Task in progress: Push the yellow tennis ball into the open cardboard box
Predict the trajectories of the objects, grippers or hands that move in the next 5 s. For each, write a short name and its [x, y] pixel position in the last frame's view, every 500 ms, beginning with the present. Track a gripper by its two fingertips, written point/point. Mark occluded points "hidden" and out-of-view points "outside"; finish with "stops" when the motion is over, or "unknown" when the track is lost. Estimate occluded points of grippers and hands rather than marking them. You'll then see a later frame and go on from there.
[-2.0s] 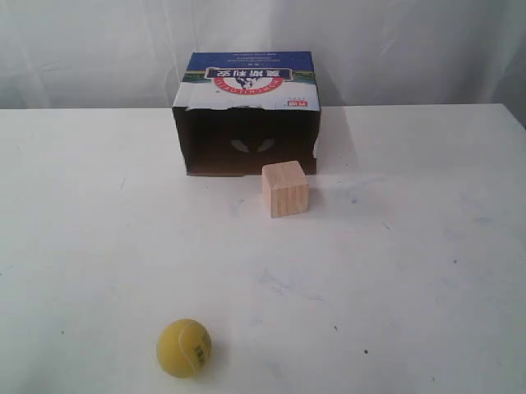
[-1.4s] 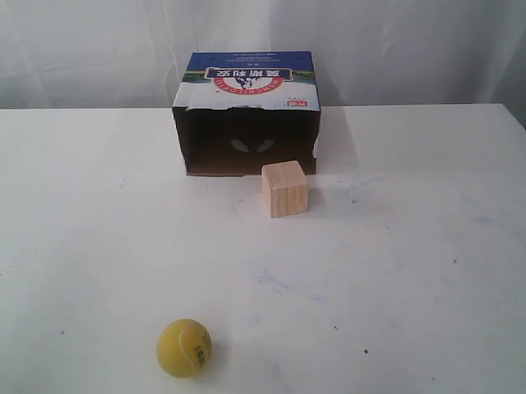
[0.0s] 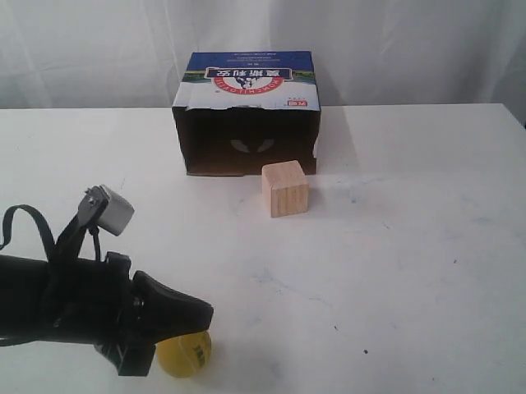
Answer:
yellow tennis ball: [184, 348] [184, 348] [185, 348] [190, 344] [189, 324] [177, 293] [175, 280] [177, 270] [176, 246] [175, 232] [174, 218]
robot's left gripper: [212, 316]/[213, 317] [201, 313]/[203, 315] [200, 339]/[202, 341] [206, 348]/[208, 350] [210, 287]/[212, 289] [213, 212]/[215, 213] [184, 250]/[186, 251] [199, 240]/[201, 241] [213, 181]/[215, 182] [181, 210]/[183, 211] [216, 211]/[218, 212]

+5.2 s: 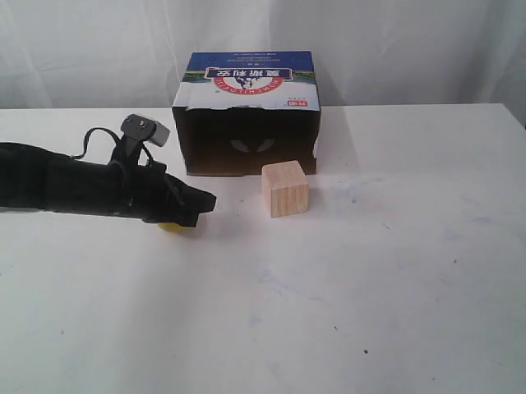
yellow tennis ball: [174, 213] [177, 214] [182, 218] [192, 219] [191, 216] [190, 214] [196, 209] [197, 206] [186, 201] stops
robot's left gripper: [214, 202]/[215, 203] [187, 186]/[190, 187] [203, 216]/[205, 217] [220, 217]/[222, 217] [222, 192]/[224, 193] [182, 204]/[184, 205] [211, 209]/[213, 209] [210, 190]/[212, 190] [187, 151]/[189, 151] [206, 186]/[208, 186] [216, 174]/[218, 174]

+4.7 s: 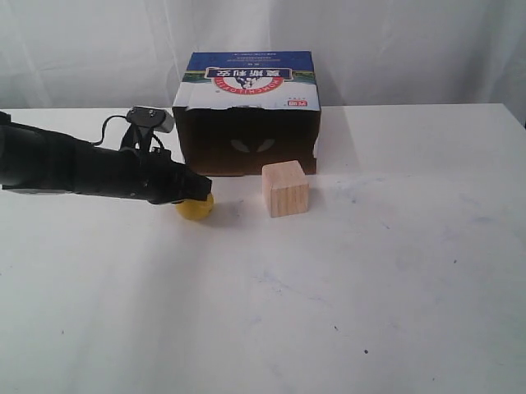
yellow tennis ball: [195, 201] [183, 199] [183, 199] [190, 201] [186, 200] [194, 199] [199, 193] [201, 182] [203, 172] [212, 165] [218, 161]
robot's left gripper: [209, 187]/[211, 187] [217, 158]/[219, 158] [187, 174]/[190, 174] [206, 153]/[208, 153] [180, 169]/[183, 169] [196, 181]/[198, 181] [205, 165]/[207, 165] [201, 157]/[203, 157] [193, 181]/[195, 181] [206, 179]/[208, 179] [227, 154]/[229, 154]

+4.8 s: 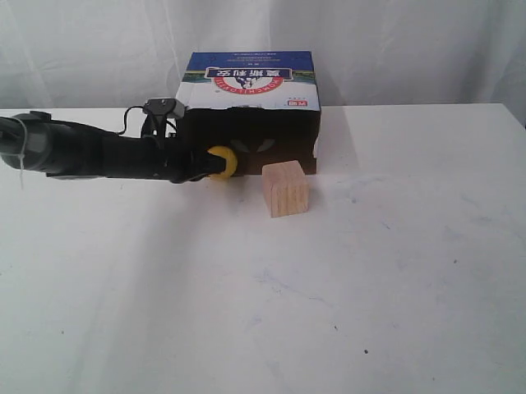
yellow tennis ball: [220, 163] [215, 159] [215, 156] [215, 153] [215, 149] [219, 134] [222, 118] [225, 114] [227, 117] [228, 121] [224, 122]
robot's left gripper: [225, 166]/[226, 166] [233, 153]/[235, 153] [231, 159]/[232, 159] [231, 193]/[233, 194] [233, 163]/[234, 163] [232, 174]/[233, 175] [163, 193]/[165, 193] outside outside outside outside

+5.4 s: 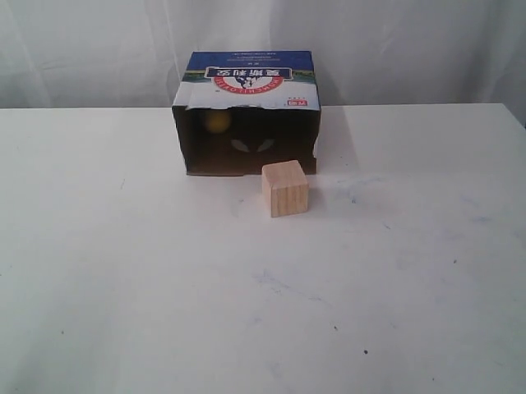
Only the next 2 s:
yellow tennis ball: [217, 119] [225, 112] [221, 108] stops

